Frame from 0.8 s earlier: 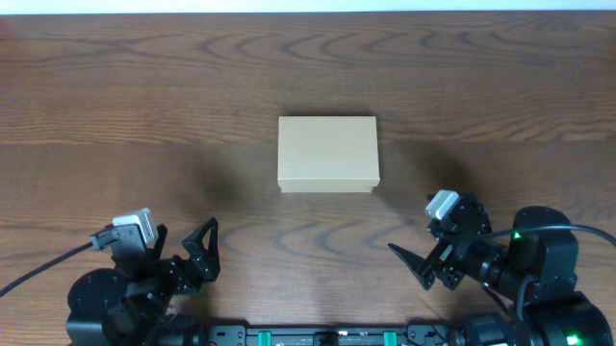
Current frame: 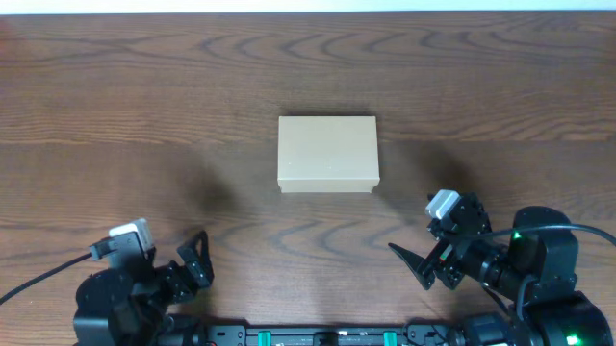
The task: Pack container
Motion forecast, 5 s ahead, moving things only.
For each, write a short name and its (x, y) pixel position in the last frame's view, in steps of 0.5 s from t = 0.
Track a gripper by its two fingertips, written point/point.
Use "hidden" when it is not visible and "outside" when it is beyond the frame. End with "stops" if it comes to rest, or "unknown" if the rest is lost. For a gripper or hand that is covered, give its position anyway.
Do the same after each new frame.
robot's left gripper: (154, 242)/(204, 230) (148, 225)/(202, 223) (154, 229)/(205, 229) (155, 232)/(205, 234) (153, 236)/(203, 234) (152, 242)/(200, 233) stops
robot's right gripper: (391, 244)/(426, 199) (391, 244)/(426, 199) (391, 244)/(426, 199) (391, 244)/(426, 199) (391, 244)/(426, 199) (391, 244)/(426, 199) (391, 244)/(426, 199) (410, 239)/(456, 209) (422, 239)/(471, 227) stops

